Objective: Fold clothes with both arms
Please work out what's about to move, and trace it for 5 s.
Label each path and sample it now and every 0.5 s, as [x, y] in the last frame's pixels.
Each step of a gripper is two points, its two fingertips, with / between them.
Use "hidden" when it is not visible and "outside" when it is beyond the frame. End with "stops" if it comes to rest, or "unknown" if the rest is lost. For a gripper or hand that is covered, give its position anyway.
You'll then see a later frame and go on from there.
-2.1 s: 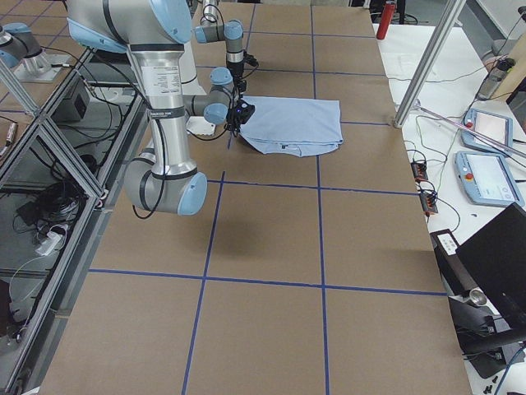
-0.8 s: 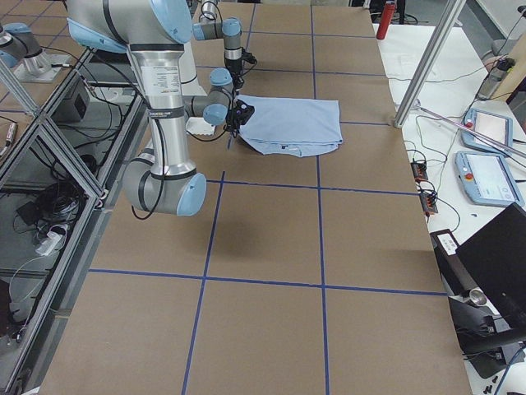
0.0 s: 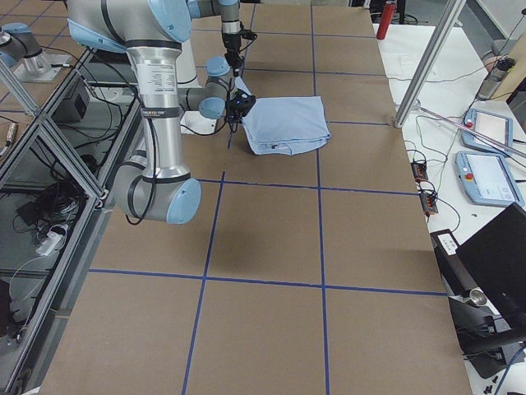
light blue shirt: [284, 123] [295, 123] [300, 123] [303, 121] stops
robot's left gripper: [237, 77]/[237, 77] [279, 73]/[279, 73] [305, 80]/[305, 80] [329, 78]/[332, 79] [331, 70]/[336, 72] [330, 63]/[334, 64] [329, 61]/[334, 61] [328, 57]/[333, 58] [326, 53]/[330, 55] [326, 29]/[327, 32] outside
robot's right gripper: [242, 122]/[241, 122] [290, 118]/[289, 119] [315, 125]/[314, 126] [338, 127]/[333, 137] [340, 119]/[333, 135] [315, 118]/[313, 125] [311, 126]/[311, 126] [340, 136]/[340, 136] [356, 136]/[356, 136] [366, 160]/[366, 160] [369, 210]/[369, 210]

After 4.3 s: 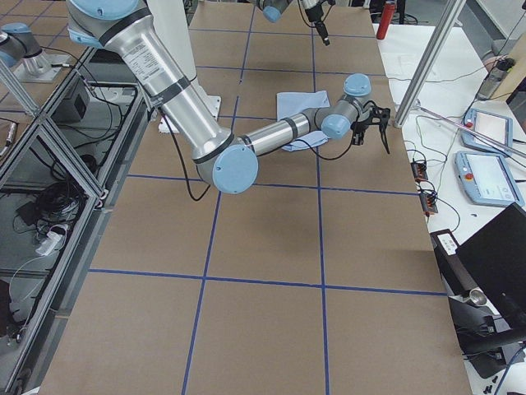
robot's left gripper: [325, 43]/[327, 45] [329, 2]/[329, 7] outside outside outside stops
robot's right gripper: [361, 144]/[361, 144] [370, 190]/[370, 190] [360, 231]/[360, 231] [335, 227]/[337, 242] [324, 223]/[326, 249] [313, 224]/[315, 250] [306, 214]/[309, 240] [305, 206]/[309, 231] stops

